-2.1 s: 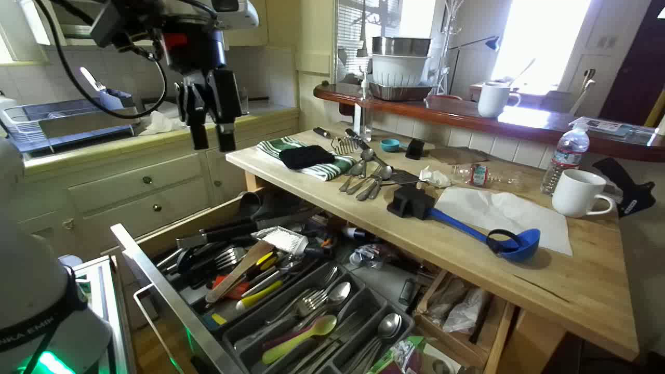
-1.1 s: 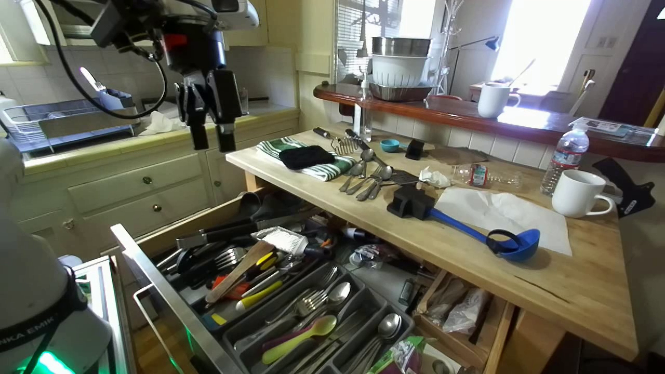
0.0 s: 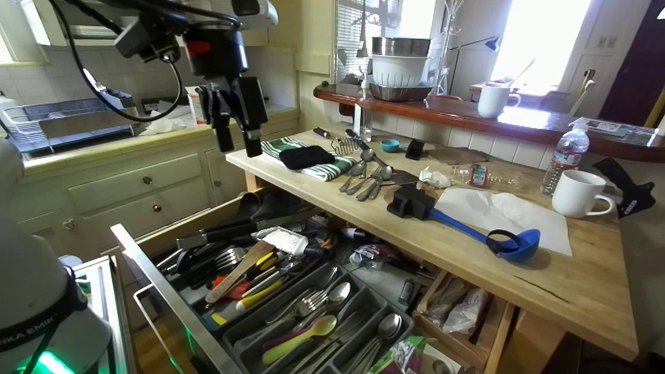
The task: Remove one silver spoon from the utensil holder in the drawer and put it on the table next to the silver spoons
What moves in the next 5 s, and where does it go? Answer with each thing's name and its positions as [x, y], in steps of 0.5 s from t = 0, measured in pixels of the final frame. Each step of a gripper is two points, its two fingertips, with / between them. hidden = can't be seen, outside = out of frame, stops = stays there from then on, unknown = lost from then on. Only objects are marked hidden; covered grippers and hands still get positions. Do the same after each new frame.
gripper: [256, 156]/[229, 153] [289, 215]/[259, 199] [301, 267]/[269, 244] [307, 261]/[275, 240] [313, 292]/[282, 270] [309, 303]/[294, 293] [318, 310]/[308, 303] [323, 310]/[312, 303] [324, 307]/[314, 301] [325, 313]/[313, 304] [328, 314]/[311, 302]

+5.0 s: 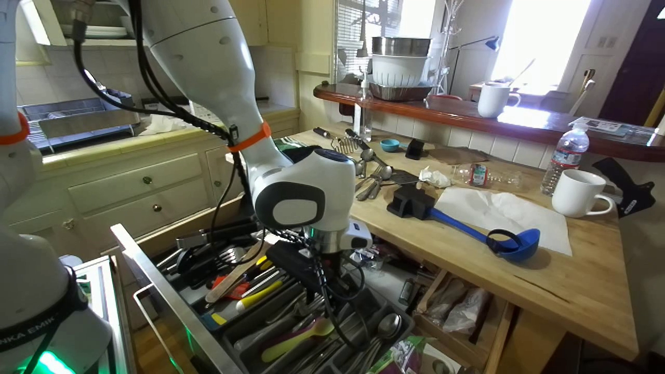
gripper: [328, 314]/[311, 302] [331, 315]/[308, 299] [334, 315]/[306, 296] [336, 313]/[307, 293] [331, 311]/[313, 299] [327, 311]/[312, 301] [326, 312]/[314, 304] [323, 309]/[319, 307] [322, 307]/[319, 305] [318, 297]/[315, 295] [322, 296]/[320, 294]

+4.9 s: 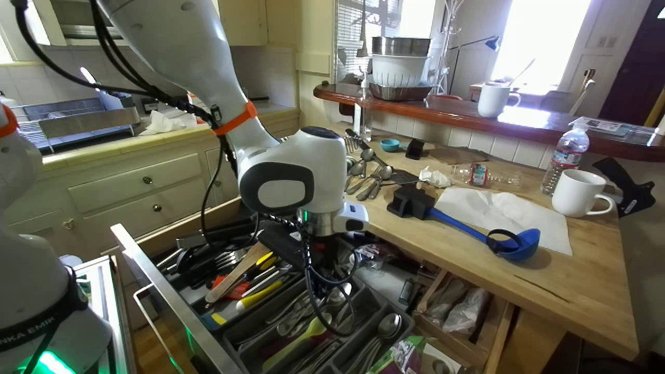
silver spoon: [299, 310] [299, 308] [296, 285] [291, 244] [290, 210] [302, 200] [321, 189] [344, 179] [361, 173] stops
gripper: [322, 296]/[319, 294] [323, 297]/[320, 295] [314, 275]/[311, 273] [297, 243]/[294, 241] [294, 211]/[291, 209] [298, 208]/[295, 207] [334, 180]/[330, 179] [350, 174]/[347, 173] [362, 169]/[359, 169] [368, 174]/[365, 174] [369, 176]/[366, 175]

